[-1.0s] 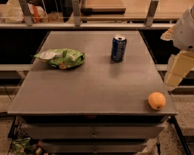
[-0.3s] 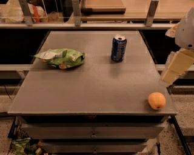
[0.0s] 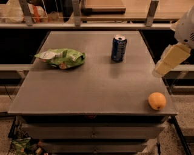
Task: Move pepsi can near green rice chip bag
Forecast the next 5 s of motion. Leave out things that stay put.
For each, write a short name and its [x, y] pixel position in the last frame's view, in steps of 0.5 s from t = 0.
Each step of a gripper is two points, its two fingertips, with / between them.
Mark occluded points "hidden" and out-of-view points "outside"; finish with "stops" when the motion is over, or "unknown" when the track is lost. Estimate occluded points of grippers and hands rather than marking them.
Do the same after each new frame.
blue pepsi can: [119, 48] [119, 48] [119, 48] [119, 48] [119, 48] [119, 48] [119, 48] [119, 48] [119, 47] [113, 42] [102, 36]
robot gripper: [156, 74]/[158, 64] [149, 66]/[153, 57] [142, 60]/[146, 53] [134, 57]/[139, 50] [127, 54]/[132, 47] [122, 53]/[127, 46] [117, 52]/[122, 45] [114, 51]/[119, 44] [114, 49]/[118, 43] [109, 43]/[113, 38] [97, 38]/[102, 33]

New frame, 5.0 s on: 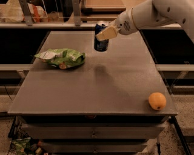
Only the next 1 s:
blue pepsi can: [102, 36] [92, 38] [87, 43]
robot gripper: [97, 38]/[102, 33] [87, 40]/[92, 35] [82, 46]/[86, 40]

